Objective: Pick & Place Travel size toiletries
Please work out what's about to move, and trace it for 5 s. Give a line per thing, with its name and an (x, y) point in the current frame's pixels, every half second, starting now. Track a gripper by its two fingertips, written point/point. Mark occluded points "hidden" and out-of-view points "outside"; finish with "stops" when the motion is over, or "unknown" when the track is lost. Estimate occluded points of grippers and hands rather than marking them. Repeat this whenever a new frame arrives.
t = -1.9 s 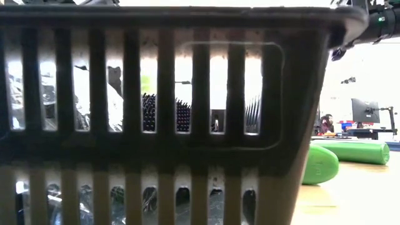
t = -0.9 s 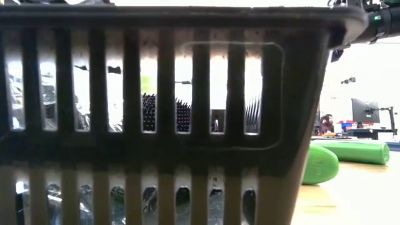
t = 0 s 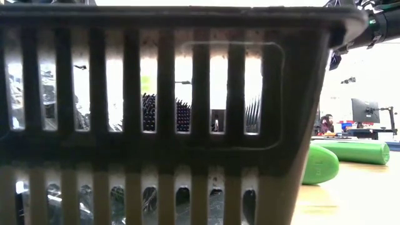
left gripper: (97, 53)/(72, 53) (97, 54)/(72, 54) (101, 63)/(81, 62) (116, 84)/(98, 81) (128, 101)/(107, 98) (131, 109)/(109, 106) (131, 109)/(109, 106) (131, 109)/(109, 106) (131, 109)/(109, 106) (125, 100)/(103, 99) (122, 96)/(106, 94)

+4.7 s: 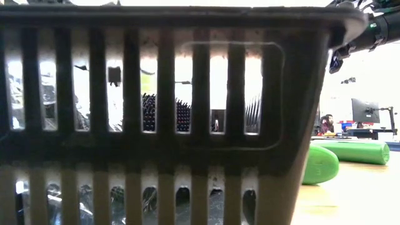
left gripper: (116, 86)/(97, 86) (126, 103)/(112, 100) (151, 103)/(134, 100) (166, 84)/(134, 78) (161, 70)/(133, 67) (157, 56)/(132, 55) (156, 53)/(131, 53) (156, 53)/(131, 53) (128, 63)/(103, 66) (91, 66)/(72, 66) (60, 73)/(45, 71)

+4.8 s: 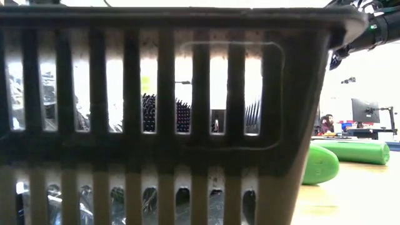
left gripper: (69, 69)/(53, 66) (47, 80)/(34, 79) (35, 89)/(23, 89) (38, 91)/(25, 91) (38, 91)/(25, 91) (38, 93)/(25, 93) (38, 100)/(25, 100) (38, 102)/(25, 102) (38, 103)/(25, 103) (52, 107)/(31, 107) (64, 111)/(36, 111)

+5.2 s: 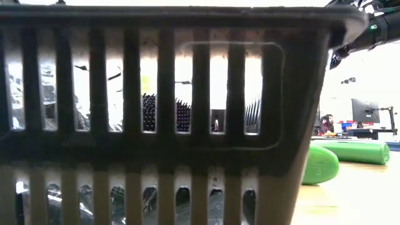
clear plastic toiletry bag: hidden hidden hidden hidden hidden hidden hidden (62, 78) (72, 65) (91, 62) (108, 74)
left gripper: (66, 112)/(38, 112) (66, 112)/(38, 112) (66, 112)/(38, 112) (66, 111)/(47, 111) (66, 103)/(56, 103) (66, 86)/(56, 86) (66, 69)/(56, 69) (70, 41)/(60, 41) (79, 15)/(70, 15) (95, 10)/(85, 10) (108, 20)/(97, 20)

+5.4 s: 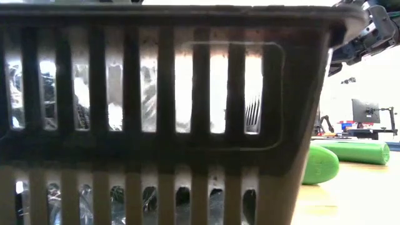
clear plastic toiletry bag: (122, 84) (129, 111) (136, 138) (138, 145) (138, 145) (138, 145) (138, 145) (138, 145) (136, 147) stops
left gripper: (119, 28)/(106, 28) (137, 37)/(119, 37) (156, 45)/(132, 45) (188, 41)/(156, 41) (189, 39)/(152, 39) (194, 47)/(159, 47) (194, 49)/(159, 49) (194, 50)/(159, 50) (151, 42)/(116, 42) (125, 38)/(91, 38) outside

